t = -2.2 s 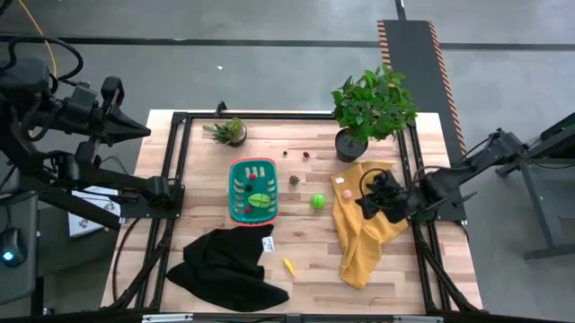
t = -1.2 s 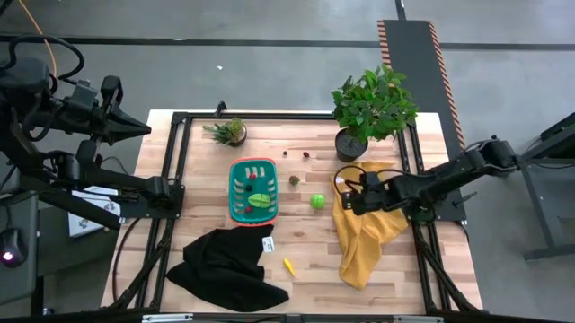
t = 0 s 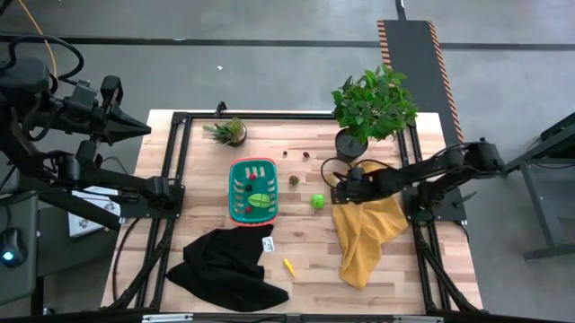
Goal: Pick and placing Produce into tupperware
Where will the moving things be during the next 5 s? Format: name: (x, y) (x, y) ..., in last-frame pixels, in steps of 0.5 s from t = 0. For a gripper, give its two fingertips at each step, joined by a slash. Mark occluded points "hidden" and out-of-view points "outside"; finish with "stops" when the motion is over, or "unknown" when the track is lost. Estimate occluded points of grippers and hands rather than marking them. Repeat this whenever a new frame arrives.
small pink toy fruit: hidden hidden hidden hidden hidden hidden hidden (305, 203) (290, 205) (279, 205) hidden
robot's right gripper: (340, 196)/(351, 196) (339, 197)/(350, 196) (341, 194)/(348, 194) (338, 188)/(345, 186) (337, 192)/(344, 189) (335, 200)/(341, 195) (327, 210)/(331, 203) (307, 208)/(309, 200) (288, 212)/(290, 205) (272, 209)/(275, 202) (263, 200)/(267, 193)

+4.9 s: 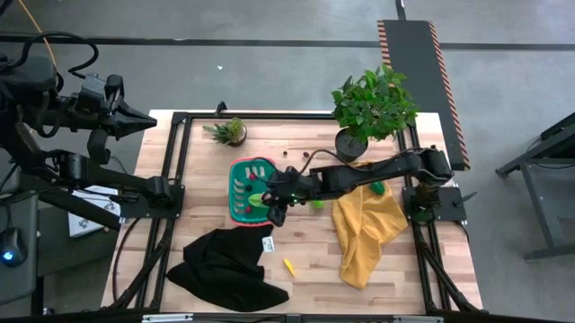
robot's left gripper: (159, 123)/(159, 124) (159, 123)/(159, 123) (159, 123)/(159, 123) (159, 123)/(159, 123) (159, 123)/(159, 123) (159, 123)/(159, 123) (159, 123)/(159, 123) (159, 123)/(159, 123) (162, 129)/(162, 130) (200, 156)/(200, 157) (220, 187)/(219, 187)
robot's right gripper: (263, 202)/(267, 195) (262, 201)/(266, 194) (254, 207)/(257, 201) (255, 205)/(259, 199) (257, 206)/(260, 199) (257, 207)/(261, 199) (256, 207)/(261, 199) (264, 201)/(269, 193) (291, 209)/(296, 200) (303, 236)/(307, 227) (317, 240)/(321, 230)

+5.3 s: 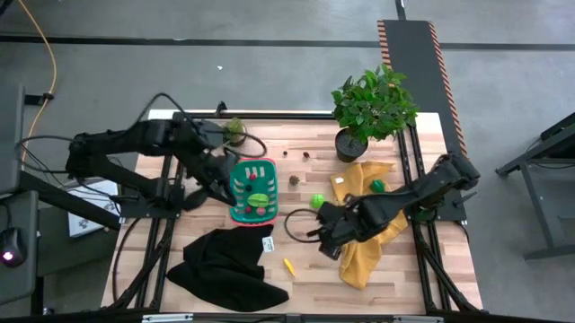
robot's left gripper: (235, 205)/(235, 206) (253, 227)/(252, 228) (268, 238)/(263, 246) (281, 252)/(276, 260) (285, 255)/(281, 262) (287, 251)/(283, 259) (289, 247)/(285, 255) stops
robot's right gripper: (327, 232)/(332, 222) (355, 204)/(362, 195) (368, 207)/(375, 200) (368, 219)/(373, 213) stops

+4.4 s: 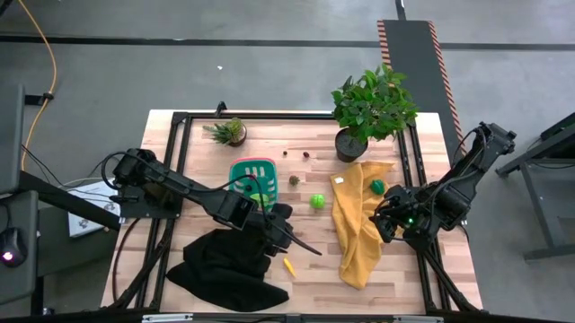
robot's left gripper: (291, 245)/(287, 253) (289, 243)/(286, 251) (290, 245)/(287, 253) (293, 246)/(290, 254) (293, 247)/(290, 254) (293, 247)/(290, 255) (293, 247)/(290, 255) (293, 247)/(290, 255) (288, 250)/(284, 257) (292, 255)/(287, 261) (297, 257)/(289, 267)

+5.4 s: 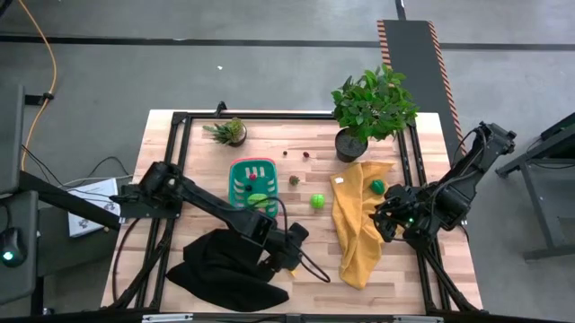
robot's left gripper: (299, 260)/(291, 269) (296, 263)/(288, 270) (294, 263)/(287, 271) (290, 263)/(283, 271) (291, 263)/(283, 271) (288, 266)/(286, 268) (288, 266)/(287, 267) (300, 262)/(299, 263) (300, 238)/(299, 239) (292, 214)/(291, 216) (273, 195)/(272, 197)

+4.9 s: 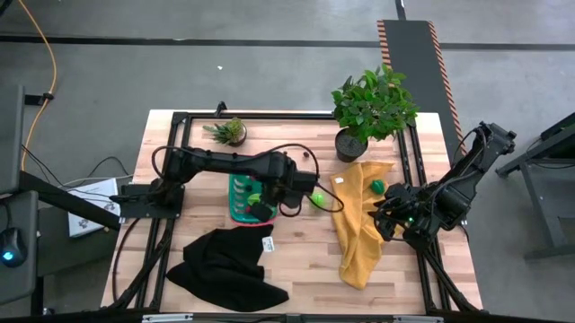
robot's left gripper: (274, 198)/(273, 199) (273, 187)/(273, 188) (257, 184)/(257, 186) (244, 190)/(244, 191) (250, 187)/(250, 188) (250, 183)/(250, 185) (251, 185)/(251, 187) (253, 186)/(253, 188) (253, 186)/(253, 192) (261, 178)/(261, 181) (260, 147)/(261, 149)

